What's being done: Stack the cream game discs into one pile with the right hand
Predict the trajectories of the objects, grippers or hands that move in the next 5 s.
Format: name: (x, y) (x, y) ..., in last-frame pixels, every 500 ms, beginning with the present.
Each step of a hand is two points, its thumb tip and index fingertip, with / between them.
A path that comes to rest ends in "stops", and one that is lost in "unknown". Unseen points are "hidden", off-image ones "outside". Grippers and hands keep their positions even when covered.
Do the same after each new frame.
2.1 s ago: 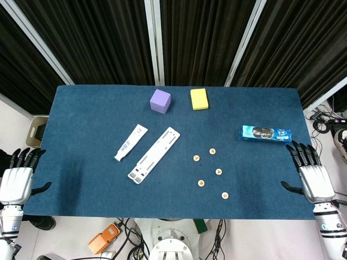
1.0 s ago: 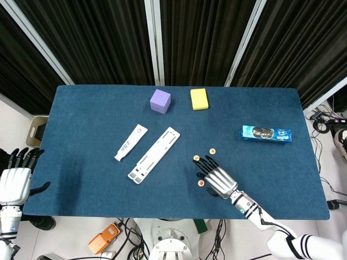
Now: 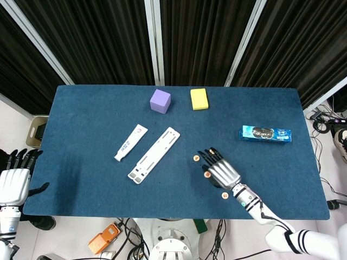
cream game disc: (207, 174) (218, 170) stops
cream game disc: (225, 196) (225, 196) (225, 196) (225, 196) (225, 196) (225, 196) (225, 194) (223, 183) (220, 171) stops
right robot hand: (210, 178)/(204, 171) (220, 174)/(215, 167) (220, 174)/(216, 168) (222, 174)/(217, 167) (227, 184)/(220, 174) (231, 199)/(224, 189) (227, 197)/(221, 190) (224, 186)/(219, 179) (221, 175)/(216, 168) stops

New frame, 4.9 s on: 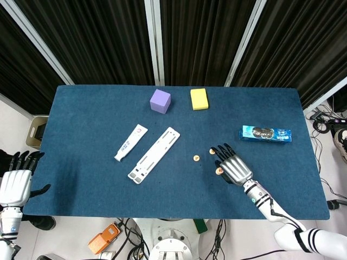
cream game disc: (196, 158) (196, 158) (196, 158) (196, 158) (199, 159) (215, 165) (223, 169) stops
right robot hand: (222, 174)/(217, 167) (217, 169)/(211, 159) (203, 164)/(196, 153) (199, 161)/(194, 154) (201, 163)/(196, 156) (216, 169)/(212, 161) (224, 172)/(221, 165) (224, 173)/(219, 166) (223, 171)/(218, 164) (223, 162)/(218, 152) (216, 156)/(211, 148)

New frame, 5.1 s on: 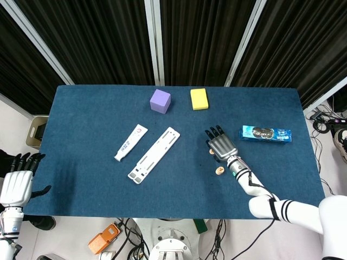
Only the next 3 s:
cream game disc: (213, 151) (214, 151) (220, 157) (224, 169) (222, 169) stops
right robot hand: (214, 155)/(209, 147) (216, 154)/(212, 147) (222, 161)/(218, 154) (226, 173)/(221, 165) (225, 173)/(220, 165) (226, 170)/(220, 160) (229, 166)/(222, 153)

